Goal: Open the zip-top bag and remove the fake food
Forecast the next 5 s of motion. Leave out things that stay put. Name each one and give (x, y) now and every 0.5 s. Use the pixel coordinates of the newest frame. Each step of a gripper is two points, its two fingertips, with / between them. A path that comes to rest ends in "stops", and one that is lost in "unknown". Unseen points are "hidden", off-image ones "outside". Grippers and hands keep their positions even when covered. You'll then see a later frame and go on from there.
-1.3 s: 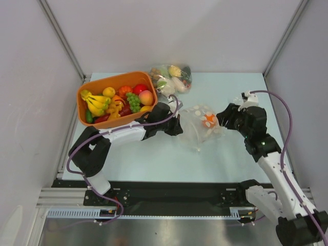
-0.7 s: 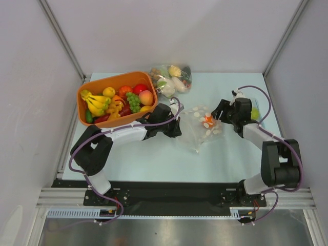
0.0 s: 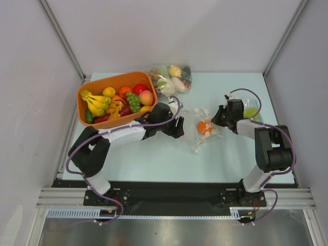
clear polka-dot zip bag: (199, 128) (197, 130) (199, 131) (198, 130) (197, 128) (198, 131) (199, 134) stops
fake orange: (204, 127) (201, 130) (201, 131) (200, 132) (198, 133) (197, 135) (196, 137) (188, 140) (183, 138) (160, 119) (135, 90)
robot's left gripper: (175, 129)/(184, 134) (182, 123)/(185, 125) (182, 131)/(187, 136) (189, 131)/(196, 137) (191, 131)/(199, 138) (192, 131)/(201, 140) (194, 136)/(201, 144) (187, 138)/(195, 146) (180, 135)/(189, 144) (154, 118)/(165, 124) (134, 89)/(146, 91)
robot's right gripper: (212, 120)/(212, 120) (211, 123)/(211, 123) (210, 124)/(210, 124) (206, 127)/(206, 127) (204, 129)/(204, 129) (202, 131)/(202, 131) (201, 132)/(201, 132) (208, 130)/(208, 130) (213, 131)/(213, 131) (215, 131)/(215, 131) (216, 131)/(216, 131)

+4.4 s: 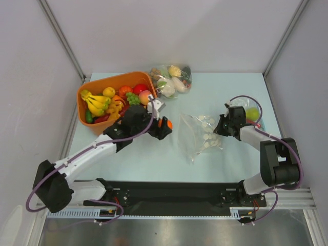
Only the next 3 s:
fake orange: (165, 125) (140, 96) (132, 85) stops
robot's left gripper: (161, 123)/(171, 130) (136, 95)/(148, 97) (130, 81)/(142, 81) (127, 81)/(143, 81) (124, 81)/(141, 81) (120, 93)/(137, 94) (109, 102)/(128, 101)
robot's right gripper: (215, 131)/(215, 131) (215, 131)/(215, 131) (216, 132)/(216, 132) (216, 133)/(216, 133) (217, 131)/(218, 131) (219, 115)/(234, 117) (227, 104)/(244, 107)

